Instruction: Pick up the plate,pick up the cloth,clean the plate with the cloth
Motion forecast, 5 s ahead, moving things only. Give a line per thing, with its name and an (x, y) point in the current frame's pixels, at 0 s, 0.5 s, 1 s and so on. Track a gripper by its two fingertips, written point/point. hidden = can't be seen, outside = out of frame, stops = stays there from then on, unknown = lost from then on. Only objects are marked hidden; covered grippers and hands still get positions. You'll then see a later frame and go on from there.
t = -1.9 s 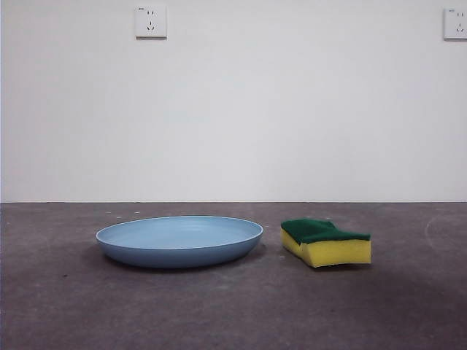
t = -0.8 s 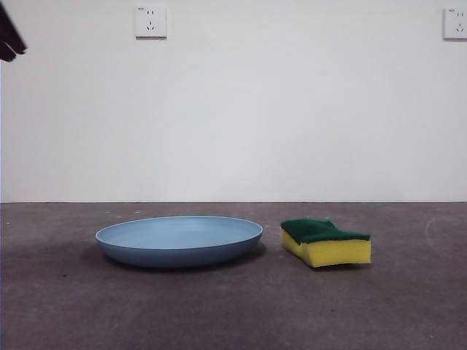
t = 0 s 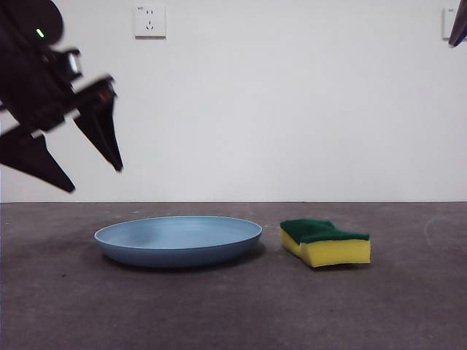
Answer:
blue plate: (180, 241) (180, 241) (180, 241) (180, 240) (175, 216) (148, 142) (126, 107) (143, 116) (200, 146) (224, 157) (235, 149)
yellow and green sponge: (325, 243) (325, 243) (325, 243) (325, 243) (325, 243) (325, 243) (325, 244) (309, 222) (259, 143) (258, 158) (265, 142)
left gripper: (72, 190)/(120, 170) (88, 230)/(135, 216) (91, 241)/(135, 230) (104, 241)/(130, 235) (108, 202)/(117, 204) (83, 121)/(91, 123) (59, 85)/(68, 87) (75, 93)/(84, 96) (127, 121)/(136, 124) (149, 127)/(158, 130) (155, 126)/(164, 130)
right gripper: (449, 44)/(453, 47) (449, 44)/(453, 47) (449, 44)/(453, 47) (438, 42)/(442, 45) (386, 60)/(401, 66) (328, 144)/(373, 157) (303, 217)/(332, 220) (305, 214)/(315, 216) (259, 134)/(267, 136) (256, 146)/(266, 149) (263, 134)/(272, 137)

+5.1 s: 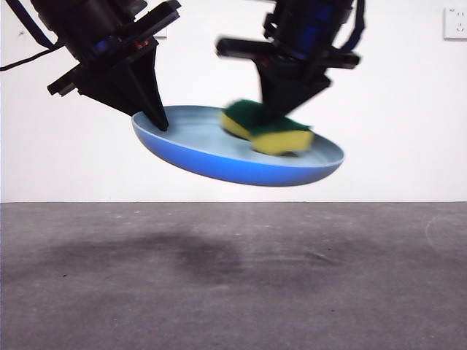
blue plate: (238, 146) (241, 132) (242, 142) (192, 220) (159, 218) (173, 248) stops
yellow and green sponge: (266, 128) (254, 148) (281, 126) (294, 55) (326, 59) (332, 184) (344, 245) stops
left gripper: (156, 126)/(165, 130) (166, 110)/(174, 112) (162, 122)/(170, 124) (126, 194)/(134, 197) (86, 211)/(101, 206) (78, 77)/(123, 71) outside outside outside outside outside
right gripper: (264, 122)/(271, 125) (257, 137)/(267, 140) (279, 120)/(286, 122) (294, 45)/(302, 47) (322, 51)/(331, 53) (326, 176)/(338, 177) (325, 216)/(355, 214) (320, 128)/(352, 134) outside (433, 42)/(437, 45) (437, 46)/(441, 50)

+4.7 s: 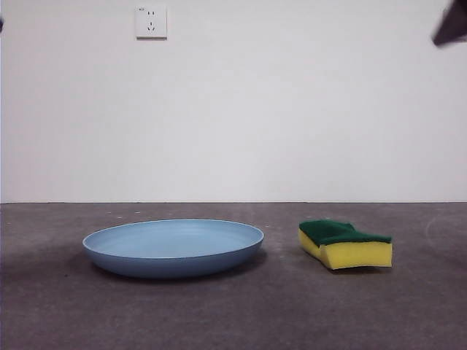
right gripper: (433, 42)/(437, 45) (439, 48)/(443, 53) (444, 55)/(449, 61) (444, 55)/(449, 61) (444, 55)/(449, 61) (444, 55)/(449, 61) (444, 55)/(449, 61) (453, 47)/(457, 53) outside outside outside

